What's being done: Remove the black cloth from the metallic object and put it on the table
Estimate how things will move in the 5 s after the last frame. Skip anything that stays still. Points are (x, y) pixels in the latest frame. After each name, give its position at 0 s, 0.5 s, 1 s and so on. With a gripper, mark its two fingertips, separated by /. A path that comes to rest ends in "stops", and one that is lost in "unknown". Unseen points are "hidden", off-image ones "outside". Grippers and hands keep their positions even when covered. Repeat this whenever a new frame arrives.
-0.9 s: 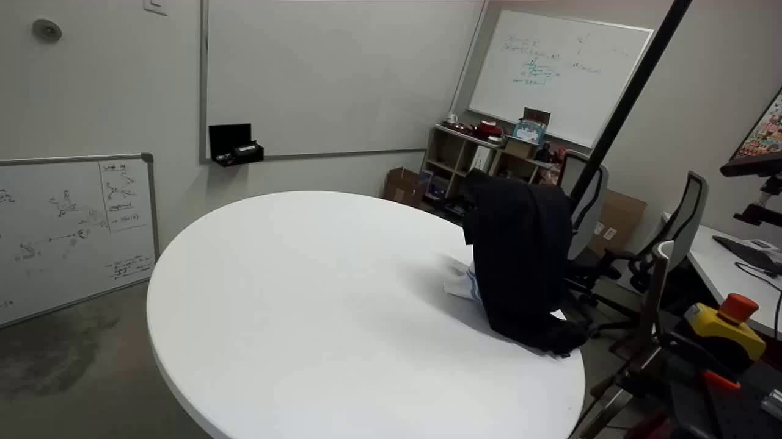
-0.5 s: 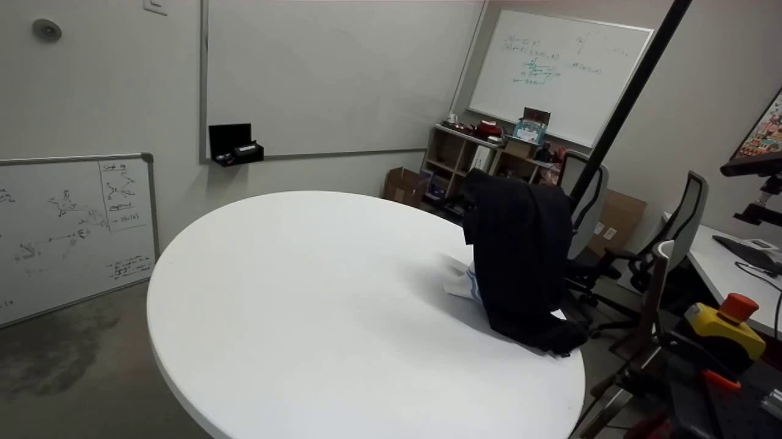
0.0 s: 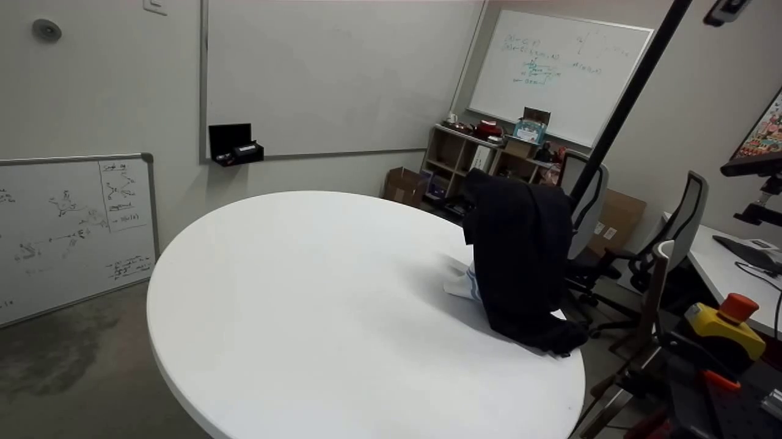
black cloth: (520, 260) (520, 260) (520, 260) (520, 260) (520, 260) (520, 260) (520, 260) (521, 260) (523, 259) (523, 256) (521, 241)
gripper: (708, 25)/(714, 22) (628, 76)/(608, 78) (592, 112)/(562, 116) (584, 120)/(551, 123) (572, 131)/(540, 135) (544, 154)/(514, 159) (535, 176)/(506, 185) (527, 192)/(506, 200) (519, 195)/(513, 197) (518, 194)/(517, 195) (522, 174)/(520, 174)

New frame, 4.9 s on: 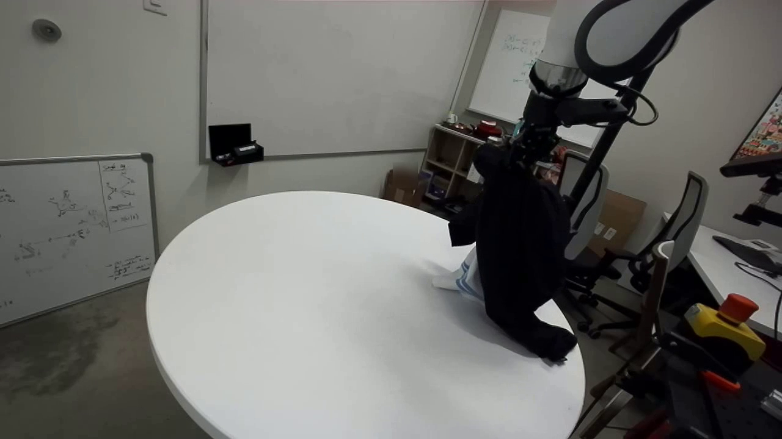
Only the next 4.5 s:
black cloth: (520, 245) (524, 217) (528, 189) (529, 168) (519, 170) (509, 184) (486, 237) (455, 266) (439, 290) (432, 318)
gripper: (521, 178)/(519, 179) (531, 154)/(529, 154) (544, 128)/(543, 128) (560, 79)/(558, 79) (555, 59)/(554, 58) (533, 90)/(532, 90) (500, 153)/(499, 154) (464, 181)/(462, 183) (461, 201)/(459, 204) (473, 203)/(460, 219)

